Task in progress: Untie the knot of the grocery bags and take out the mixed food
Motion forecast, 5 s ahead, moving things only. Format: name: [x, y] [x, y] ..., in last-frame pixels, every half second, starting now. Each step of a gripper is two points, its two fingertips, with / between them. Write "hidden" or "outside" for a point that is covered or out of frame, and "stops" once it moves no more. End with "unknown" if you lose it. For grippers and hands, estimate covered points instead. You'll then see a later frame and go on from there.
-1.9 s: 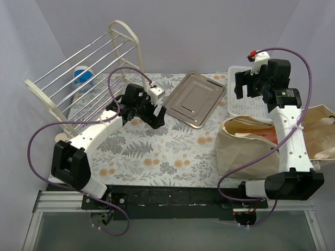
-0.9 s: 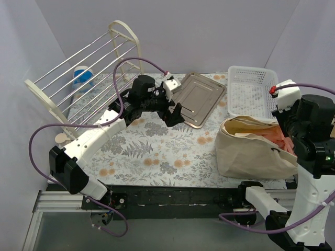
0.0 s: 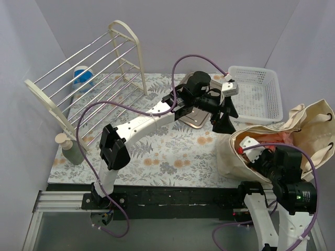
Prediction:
beige canvas tote bag: [276, 144] [276, 155] [276, 143] [275, 138] [275, 137] [274, 137] [273, 135] [275, 137] [275, 137] [273, 136] [272, 134]
pink plastic grocery bag: [267, 145] [271, 159] [262, 146] [261, 145] [261, 143] [265, 132] [268, 95] [236, 49] [207, 62] [180, 102] [154, 140]
robot's left gripper: [238, 117]/[237, 134] [216, 84]/[227, 105] [192, 69]/[208, 86] [184, 74]/[200, 89] [184, 79]/[198, 94] [181, 84]/[196, 98] [184, 79]/[198, 95] [148, 62]/[169, 77] [109, 56]/[132, 67] [121, 75]/[142, 87] [126, 91]/[145, 101]
robot's right gripper: [259, 157]/[259, 157] [255, 162]/[255, 162] [268, 138]/[268, 138] [278, 135]/[280, 135] [274, 150]/[296, 150] [276, 137]/[276, 137] [309, 71]/[309, 71] outside [178, 75]/[178, 75] [157, 117]/[157, 117] [166, 125]/[172, 110]

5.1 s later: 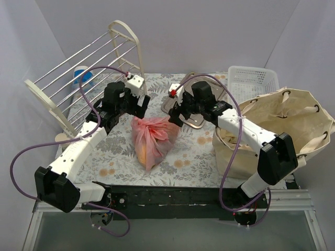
beige canvas tote bag: [273, 134] [268, 133] [265, 132] [271, 133] stops
pink plastic grocery bag: [154, 140] [156, 142] [160, 143] [163, 139] [163, 139] [164, 138] [164, 139] [162, 138] [159, 137] [159, 138] [161, 133]
robot's left gripper: [129, 97]/[147, 107] [134, 130]/[148, 141] [133, 119]/[146, 130] [134, 114]/[148, 127] [151, 130]/[157, 136] [142, 134]/[149, 142] [155, 118]/[161, 128] [154, 128]/[155, 129] [141, 122]/[151, 131] [150, 116]/[157, 125] [146, 124]/[147, 125]
robot's right gripper: [168, 121]/[175, 106] [155, 118]/[159, 105] [171, 142]/[176, 128] [167, 121]/[174, 108] [168, 121]/[171, 118] [187, 118]/[189, 115] [167, 132]/[168, 123] [177, 123]/[177, 123] [196, 116]/[200, 110] [167, 120]/[170, 110] [184, 105]/[184, 105]

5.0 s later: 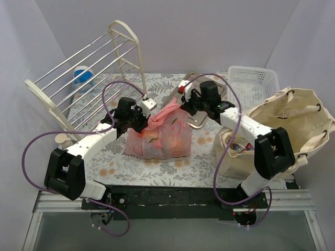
pink plastic grocery bag: [160, 133] [174, 127] [174, 128] [175, 125] [175, 124] [159, 94] [157, 107] [155, 121] [158, 121] stops
toy pineapple: hidden hidden hidden hidden hidden hidden [164, 106] [163, 118] [165, 120] hidden hidden
robot's left gripper: [147, 124]/[147, 125] [147, 100]/[157, 108] [151, 100]/[161, 110] [160, 107]/[168, 118] [174, 110]/[174, 111] [151, 56]/[152, 57] [139, 122]/[139, 123] [136, 98]/[149, 114] [157, 91]/[170, 103] [147, 69]/[160, 87] [140, 66]/[158, 80]
robot's right gripper: [181, 106]/[181, 106] [193, 104]/[200, 98] [171, 107]/[174, 96] [191, 79]/[191, 79] [189, 85]/[189, 85] [193, 50]/[193, 50] [194, 95]/[194, 95] [192, 85]/[192, 85] [187, 83]/[187, 83] [190, 86]/[190, 86] [190, 87]/[190, 87]

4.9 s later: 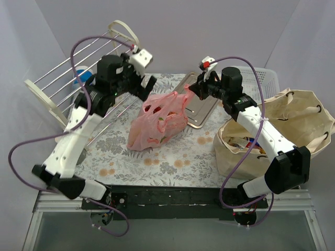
beige canvas tote bag: [273, 134] [273, 134] [273, 135] [272, 134] [268, 133] [269, 133] [267, 134] [270, 133] [265, 132] [268, 134] [270, 133]
pink plastic grocery bag: [158, 120] [159, 119] [162, 112] [160, 111] [160, 112] [160, 112] [161, 112] [162, 115] [161, 118] stops
toy pineapple: hidden hidden hidden hidden [172, 118] [171, 118] [174, 119] [173, 119] [175, 125] stops
bunch of small red fruit: [159, 111] [159, 111] [162, 111] hidden [164, 105] [166, 104] [165, 107] [164, 109] stops
robot's left gripper: [135, 73]/[153, 88] [147, 100]/[161, 110] [148, 85]/[149, 85] [151, 90]/[152, 91] [153, 90]/[154, 90] [155, 89]/[156, 89] [153, 91]/[154, 91] [153, 100]/[154, 100] [155, 98]/[156, 98] stops
robot's right gripper: [190, 87]/[190, 87] [192, 86]/[192, 86] [196, 66]/[201, 63] [162, 102]/[163, 99] [150, 129]/[150, 126] [153, 132]/[153, 126] [171, 147]/[171, 143] [178, 135]/[178, 133] [172, 131]/[172, 130] [179, 139]/[179, 138] [171, 127]/[169, 119]

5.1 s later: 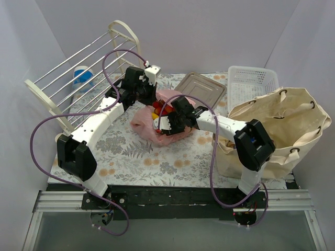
pink plastic grocery bag: [161, 118] [161, 118] [160, 117] [161, 117] [163, 119] [164, 124] [159, 127] [156, 129] [155, 132] [156, 134] [158, 133]
toy pineapple: [174, 124] [173, 125] hidden hidden [178, 128] [181, 131] [181, 128] [181, 130] [182, 135] [179, 130] [171, 121]
bunch of small red fruit: [163, 109] [163, 109] [162, 109] [162, 109] [162, 111] [163, 117] [163, 121] [162, 123] hidden [161, 128] [159, 126]
yellow banana: [155, 117] [154, 116] [152, 114] hidden [150, 113] [153, 119] [153, 123] [153, 127] [153, 131] [149, 133] [149, 134]
robot's left gripper: [156, 99]/[157, 100] [156, 99]/[157, 100] [156, 100]/[157, 100] [156, 100]/[157, 101] [150, 108]/[151, 109] [131, 113]/[145, 124] [112, 134]/[124, 147] [105, 124]/[115, 137] [110, 142]/[111, 143] [116, 144]/[116, 145] [129, 140]/[130, 141]
robot's right gripper: [172, 130]/[170, 121] [171, 133]/[167, 119] [168, 128]/[164, 117] [164, 126]/[163, 122] [171, 126]/[171, 122] [173, 129]/[173, 125] [171, 126]/[172, 121] [170, 123]/[171, 119] [172, 130]/[173, 126] [171, 128]/[172, 124] [162, 113]/[162, 108]

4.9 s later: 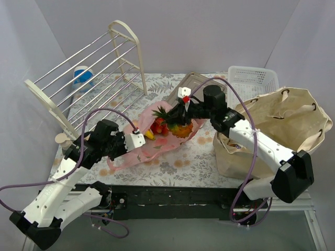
beige canvas tote bag: [271, 134] [272, 134] [272, 134] [272, 134] [267, 133] [264, 133] [265, 133] [266, 132] stops
pink plastic grocery bag: [158, 136] [160, 126] [159, 128] [159, 131] stops
toy pineapple: [175, 124] [161, 112] [197, 86] [234, 59] [243, 68] [242, 75] stops
robot's left gripper: [123, 148]/[124, 149] [136, 125]/[137, 126] [137, 130]/[138, 131] [140, 134]/[141, 135] [139, 135]/[139, 136] [136, 137]/[137, 138] [136, 136]/[137, 137] [136, 134]/[137, 135] [138, 129]/[139, 130] [143, 129]/[144, 130] [135, 130]/[136, 131]
robot's right gripper: [166, 118]/[166, 114] [153, 105]/[152, 101] [191, 32]/[193, 28] [246, 33]/[251, 32] [245, 63]/[249, 62] [243, 65]/[247, 64] [240, 67]/[250, 65] [240, 52]/[254, 49] [179, 80]/[182, 72] [162, 128]/[161, 124] [176, 110]/[176, 108]

